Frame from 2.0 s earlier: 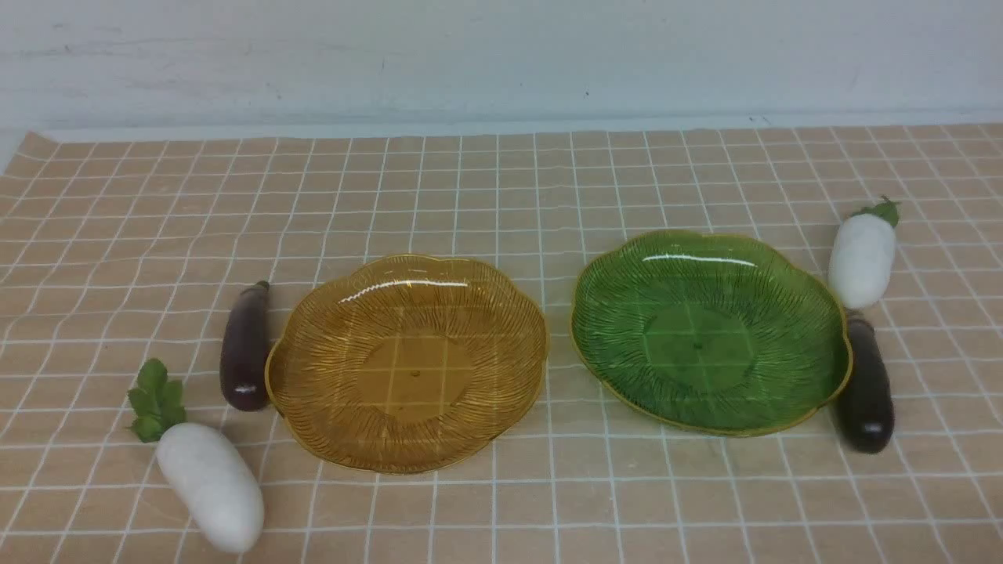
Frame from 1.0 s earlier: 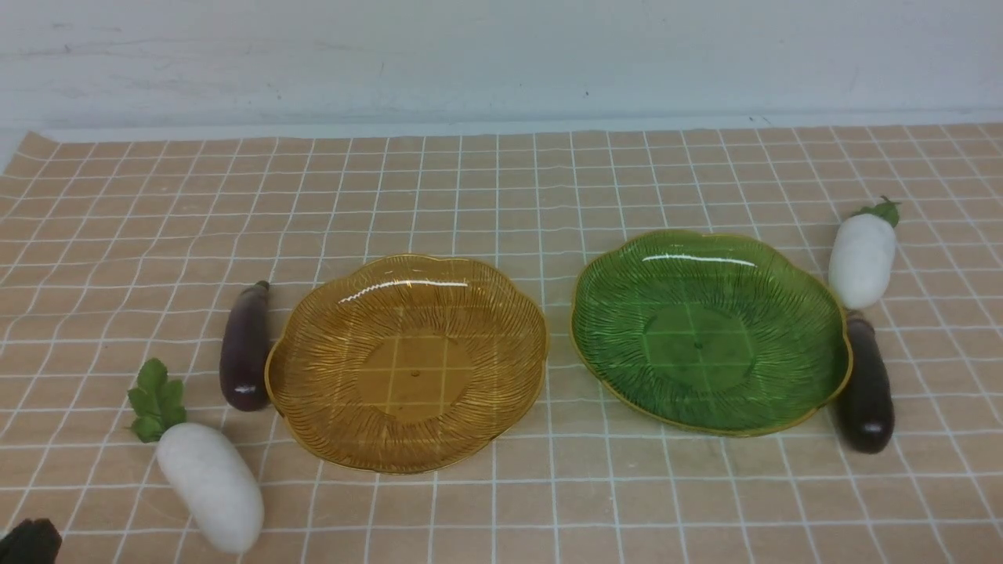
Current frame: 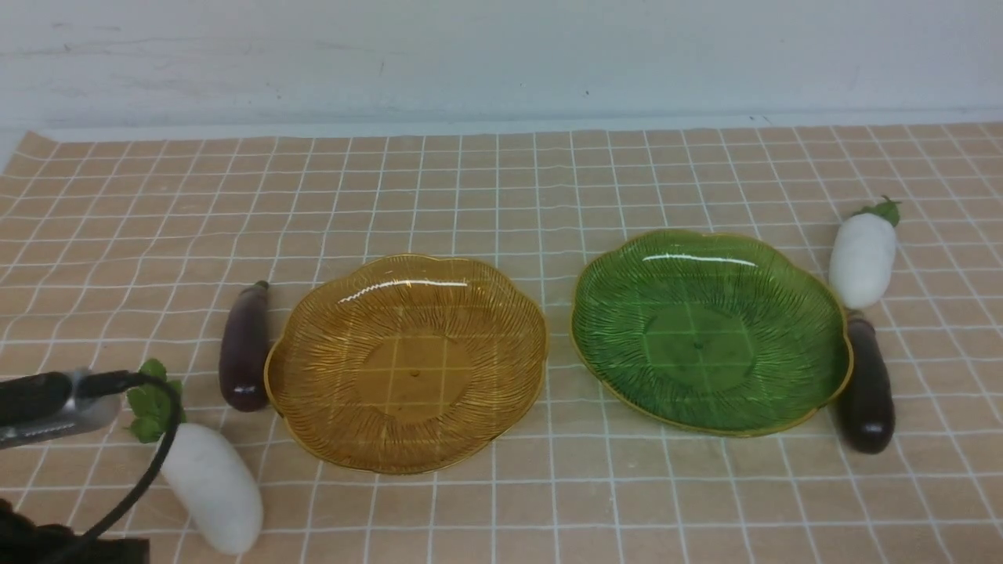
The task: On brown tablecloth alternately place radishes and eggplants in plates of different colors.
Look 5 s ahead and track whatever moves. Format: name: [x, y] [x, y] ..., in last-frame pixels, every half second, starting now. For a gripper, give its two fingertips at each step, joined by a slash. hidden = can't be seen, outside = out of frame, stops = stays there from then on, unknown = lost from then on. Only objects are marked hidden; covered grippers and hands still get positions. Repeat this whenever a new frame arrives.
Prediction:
white radish with large leaves: [201, 467] [201, 467] [201, 467] [221, 457] [374, 386] [527, 315] [661, 266] [683, 334] [699, 326] [669, 310] [651, 302]
robot's left gripper: outside [168, 486]/[169, 486] [178, 457]/[230, 442] [180, 507]/[264, 480] [145, 458]/[200, 446] [474, 300]/[523, 298] [664, 296]/[710, 298] [652, 324]/[713, 326] [601, 209]/[604, 210] [507, 200]/[507, 200] [473, 205]/[473, 205]
robot's right gripper: outside outside [997, 497]/[997, 497] [997, 486]/[997, 486] [997, 486]/[997, 486] [1000, 472]/[1000, 472] outside outside outside [905, 210]/[949, 230] [815, 251]/[865, 269]

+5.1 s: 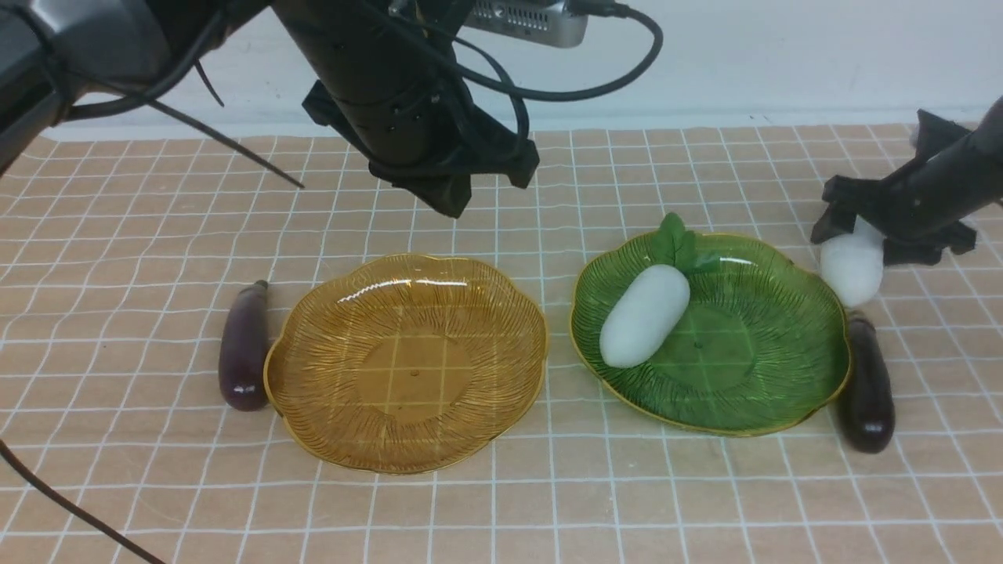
white radish with small leaves: [854, 255] [901, 141] [827, 269] [732, 352] [733, 350] [735, 348] [731, 348] [726, 348] [729, 348] [729, 348] [735, 355]
dark purple eggplant: [863, 387] [863, 387] [863, 387] [867, 387] [866, 387] [865, 387] [867, 388] [869, 390] [920, 324] [550, 266] [428, 342]
robot's left gripper: [472, 204]/[472, 204] [411, 107]/[411, 107] [310, 271]/[310, 271] [259, 290]/[259, 290] [237, 278]/[237, 278] [221, 269]/[222, 269] [214, 266]/[215, 266] [168, 239]/[168, 239] [53, 241]/[55, 241] [133, 292]/[134, 292] [173, 291]/[175, 291]
robot's right gripper: [822, 245]/[872, 261] [826, 149]/[886, 168] [712, 315]/[778, 321] [897, 266]/[955, 262] [869, 314]/[925, 335] [848, 336]/[903, 358] [866, 353]/[891, 360] [782, 178]/[806, 188] [481, 227]/[503, 238] [442, 276]/[484, 300] [558, 199]/[587, 205]

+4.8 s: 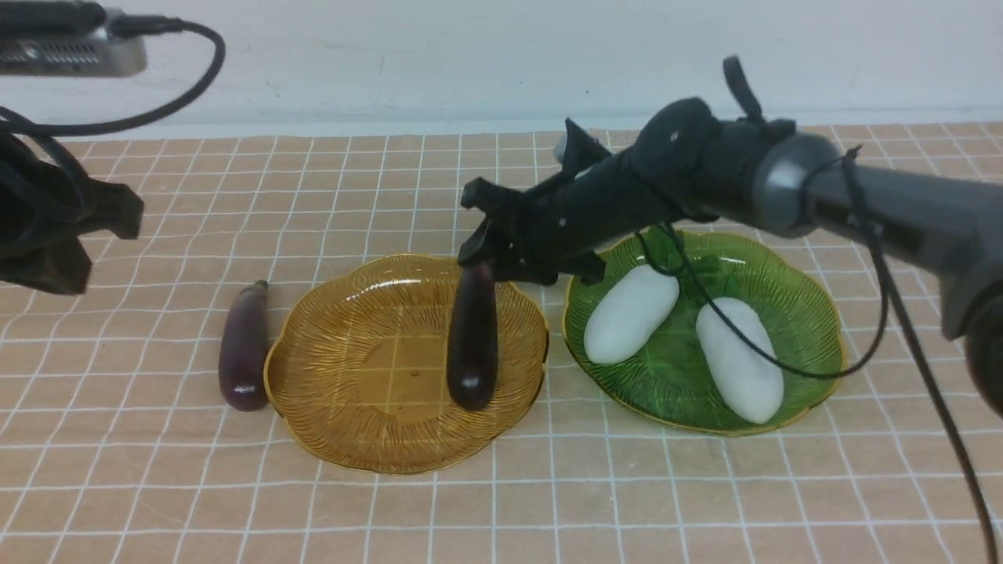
dark purple eggplant: [473, 335] [360, 352] [348, 346] stops
purple eggplant with green stem: [244, 349] [244, 349] [244, 349] [290, 344] [336, 339] [382, 334] [383, 386] [382, 384] [394, 387] [408, 393] [408, 392]
robot's left gripper: [148, 307]/[150, 307] [210, 282]/[222, 280] [225, 315]/[280, 305] [227, 328]/[255, 323] [320, 209]/[347, 209] [414, 306]/[447, 315] [418, 247]/[427, 249] [192, 156]/[192, 156] [47, 406]/[47, 406] [24, 420]/[24, 420] [30, 456]/[30, 456]
robot's right gripper: [464, 264]/[514, 283] [741, 111]/[743, 111] [889, 124]/[889, 124] [954, 100]/[954, 100] [957, 94]/[957, 94] outside outside outside outside stops

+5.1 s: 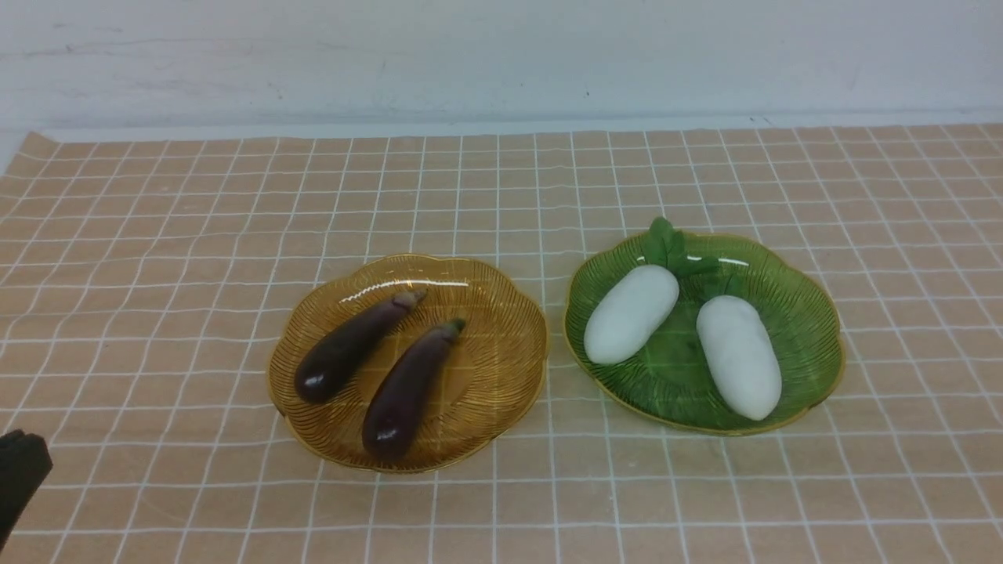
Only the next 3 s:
robot's left gripper: [21, 479]/[21, 479] outside stops

